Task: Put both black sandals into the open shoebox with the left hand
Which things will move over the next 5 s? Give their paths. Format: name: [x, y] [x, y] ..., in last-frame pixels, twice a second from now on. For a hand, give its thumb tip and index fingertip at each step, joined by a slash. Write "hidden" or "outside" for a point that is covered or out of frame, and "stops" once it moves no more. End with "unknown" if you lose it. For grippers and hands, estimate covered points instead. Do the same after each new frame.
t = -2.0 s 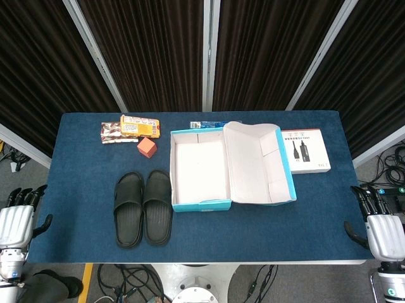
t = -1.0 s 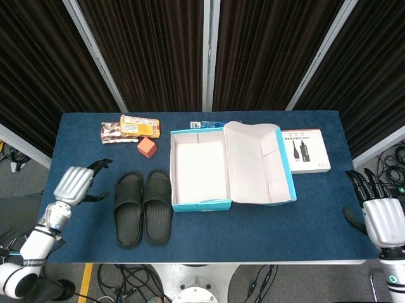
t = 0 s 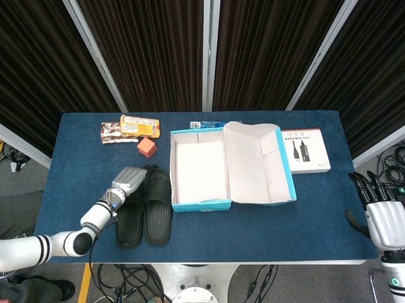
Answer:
black sandal: [158, 208] [157, 206] [154, 204] [147, 193] [138, 178] [149, 163] [182, 158] [204, 157] [210, 159] [210, 164] [208, 167]
left robot hand: [145, 195]/[158, 167] [144, 195]/[155, 170] [142, 191]/[150, 171] [134, 182]/[143, 159] [125, 171]/[132, 143] [134, 160]/[141, 131] [167, 155]/[174, 128] [189, 153]/[196, 128] [196, 156]/[201, 133] [197, 161]/[202, 138] [196, 167]/[201, 140]

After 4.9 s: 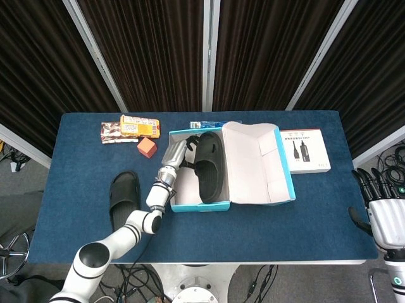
black sandal: [125, 208] [125, 208] [125, 208] [125, 208] [125, 208] [125, 208] [125, 208] [125, 208] [125, 209] [125, 204] [122, 184]
left robot hand: [196, 167]/[201, 141] [194, 169]/[202, 135] [196, 170]/[207, 136] [198, 173]/[207, 137] [197, 172]/[204, 133] [187, 169]/[191, 128] [131, 178]/[134, 135] [116, 196]/[122, 159] [114, 203]/[122, 175] [112, 199]/[119, 174] [111, 182]/[112, 152]
right robot hand: [350, 207]/[352, 170] [351, 208]/[353, 171] [350, 208]/[352, 172] [349, 209]/[352, 172] [348, 208]/[350, 172] [348, 209]/[351, 172] [344, 208]/[347, 172] [339, 209]/[340, 174] stops

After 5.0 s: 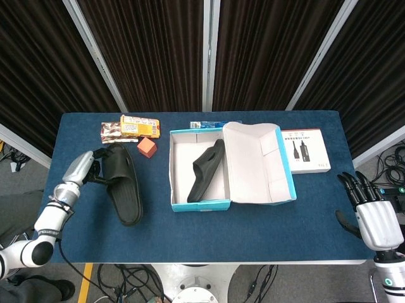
black sandal: [206, 170] [206, 170] [206, 170] [206, 170] [206, 170] [206, 170] [206, 170] [206, 170] [206, 170] [199, 167] [187, 165]
black sandal: [122, 184] [171, 170] [193, 161] [192, 161] [185, 164] [184, 165] [184, 165] [184, 165] [185, 165] [176, 164] [166, 163]
turquoise shoebox with hinged lid: [231, 167] [231, 167] [231, 167] [231, 167] [230, 166] [230, 166] [230, 166] [230, 166] [230, 166] [222, 164] [210, 164]
left robot hand: [111, 182]/[112, 152] [158, 166]/[163, 136] [182, 156]/[186, 129] [179, 158]/[182, 132] [173, 163]/[177, 136] [173, 167]/[175, 134] [171, 165]/[171, 125] [178, 172]/[188, 135] [190, 179]/[202, 151] [179, 176]/[185, 149] [170, 173]/[171, 147]

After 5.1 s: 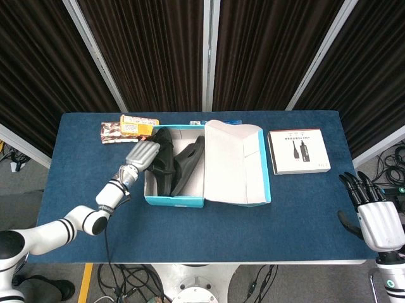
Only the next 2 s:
left robot hand: [169, 173]/[169, 146] [163, 172]/[162, 145] [164, 174]/[163, 148] [154, 163]/[151, 131] [88, 172]/[82, 138]
right robot hand: [339, 211]/[340, 175] [339, 211]/[339, 175] [339, 211]/[339, 176] [343, 211]/[344, 176] [347, 212]/[350, 177]

